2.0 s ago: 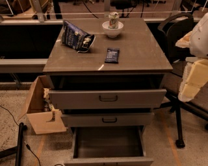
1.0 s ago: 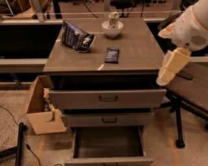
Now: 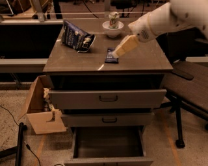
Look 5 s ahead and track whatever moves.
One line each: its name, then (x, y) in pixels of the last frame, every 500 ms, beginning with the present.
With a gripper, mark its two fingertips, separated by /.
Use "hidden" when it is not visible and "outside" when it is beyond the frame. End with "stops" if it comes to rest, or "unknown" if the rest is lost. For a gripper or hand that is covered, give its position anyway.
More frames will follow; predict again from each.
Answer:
blue chip bag: (77, 38) (77, 38) (77, 38) (77, 38) (76, 38) (76, 38) (75, 38) (75, 39) (75, 40) (81, 56) (90, 77)
robot gripper with yellow fingers: (115, 55)/(129, 26) (107, 49)/(123, 24) (103, 46)/(120, 24) (89, 44)/(105, 26) (82, 44)/(95, 29) (78, 45)/(89, 32) (79, 46)/(84, 39) (82, 45)/(88, 38) (85, 45)/(91, 37) (92, 61)/(99, 51) (102, 80)/(109, 69)

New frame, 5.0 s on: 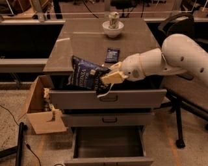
blue chip bag: (90, 77) (90, 80) (91, 87) (92, 109) (95, 126) (97, 130) (99, 132) (109, 131) (116, 134) (116, 137) (115, 139)
robot gripper with yellow fingers: (102, 80)/(109, 69) (102, 83)/(109, 73) (101, 90)/(109, 79) (103, 112)/(108, 101) (103, 128)/(106, 117) (106, 131)/(108, 122) (107, 134)/(110, 125) (117, 134)/(117, 126) (122, 136)/(122, 128) (122, 138)/(122, 131) (121, 141)/(122, 133)

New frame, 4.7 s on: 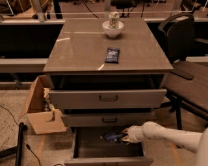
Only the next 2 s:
blue chip bag: (116, 138) (115, 140) (114, 142) (122, 145) (122, 145)
robot gripper with yellow fingers: (122, 139)/(122, 132) (121, 141)/(121, 134) (120, 143)/(120, 136) (120, 148)/(123, 131) (126, 144)/(132, 129)

